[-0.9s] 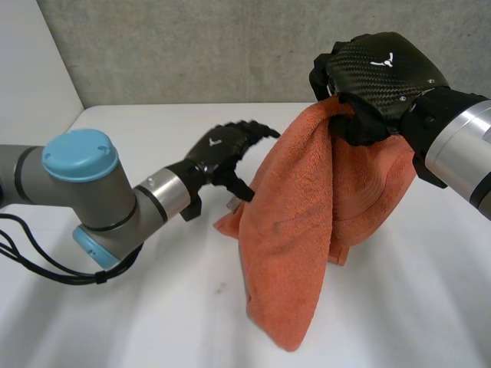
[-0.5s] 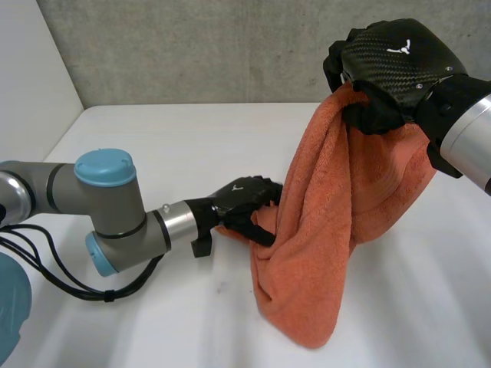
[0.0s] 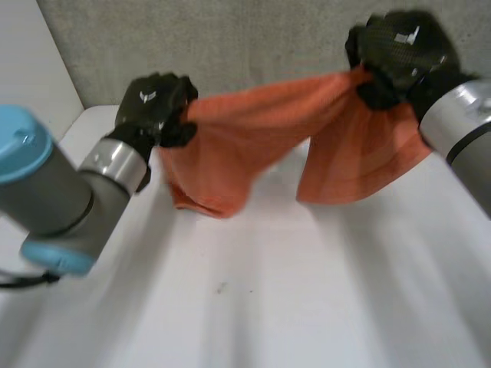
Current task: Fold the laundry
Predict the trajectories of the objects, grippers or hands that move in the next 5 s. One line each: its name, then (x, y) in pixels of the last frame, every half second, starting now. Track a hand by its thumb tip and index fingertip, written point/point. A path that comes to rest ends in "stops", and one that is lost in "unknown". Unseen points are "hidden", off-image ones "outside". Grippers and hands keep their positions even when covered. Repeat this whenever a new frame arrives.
orange towel: (295, 143) (257, 227) (257, 227) (257, 228) (239, 100) (241, 104) (249, 150) (258, 196) (259, 203) (248, 186) (241, 121)
left hand: (193, 130)/(194, 98) (195, 268)/(205, 204) (189, 262)/(201, 214) (184, 256)/(196, 225) (125, 74)/(127, 50) (122, 79)/(123, 56) (135, 143)/(139, 117) (149, 207)/(156, 179) (142, 206)/(149, 179) (102, 138)/(110, 110) (86, 53)/(89, 28)
right hand: (360, 89)/(354, 64) (337, 202)/(325, 179) (335, 201)/(324, 180) (333, 201)/(322, 181) (355, 62)/(353, 39) (367, 86)/(364, 60) (376, 160)/(367, 131) (384, 234)/(371, 202) (406, 207)/(396, 194) (448, 153)/(439, 141) (420, 44)/(419, 22)

